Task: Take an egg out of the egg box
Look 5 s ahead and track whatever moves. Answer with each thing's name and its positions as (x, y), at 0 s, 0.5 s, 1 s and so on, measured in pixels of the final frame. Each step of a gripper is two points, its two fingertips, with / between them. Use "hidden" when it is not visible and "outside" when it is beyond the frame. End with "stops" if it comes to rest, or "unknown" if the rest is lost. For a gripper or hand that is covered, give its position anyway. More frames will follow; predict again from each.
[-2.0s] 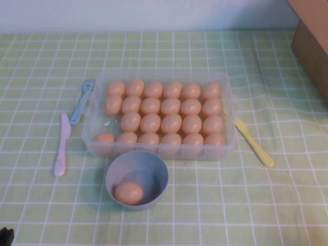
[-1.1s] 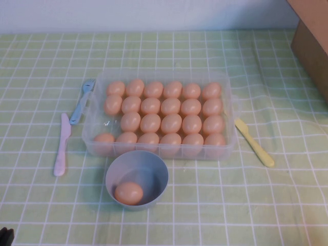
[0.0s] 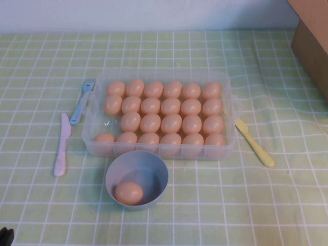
robot's right gripper: outside outside (292, 166)/(292, 166) (212, 149)/(212, 149) (188, 126)/(199, 123) (179, 130)/(200, 124) (184, 136)/(201, 130) (186, 139)/(203, 132) (184, 142)/(203, 135) stops

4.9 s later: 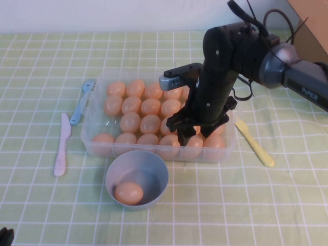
brown egg: (192, 127) (191, 127) (191, 127) (190, 128) (190, 128) (190, 128) (191, 129) (191, 129) (189, 103) (156, 146) hidden
robot's right gripper: (183, 142)/(202, 135) (179, 144)/(198, 137) (180, 143)/(199, 137) (176, 129)/(194, 124) (183, 119)/(200, 111) (180, 130)/(200, 121) (181, 136)/(201, 127) (183, 135)/(199, 128) (182, 109)/(198, 101) (146, 148)/(163, 137) (132, 175)/(147, 161)

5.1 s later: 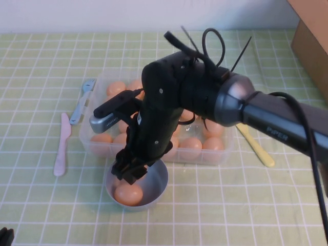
brown egg: hidden hidden hidden (140, 177) (143, 181) (146, 185) stops
brown egg: (129, 194) (125, 195) (122, 196) stops
robot's right gripper: (131, 177)/(146, 163) (131, 182)/(145, 168) (128, 183)/(147, 166) (170, 183)/(172, 181) (240, 221)/(241, 221) (255, 228)/(255, 228) (286, 182)/(286, 182) outside outside outside outside

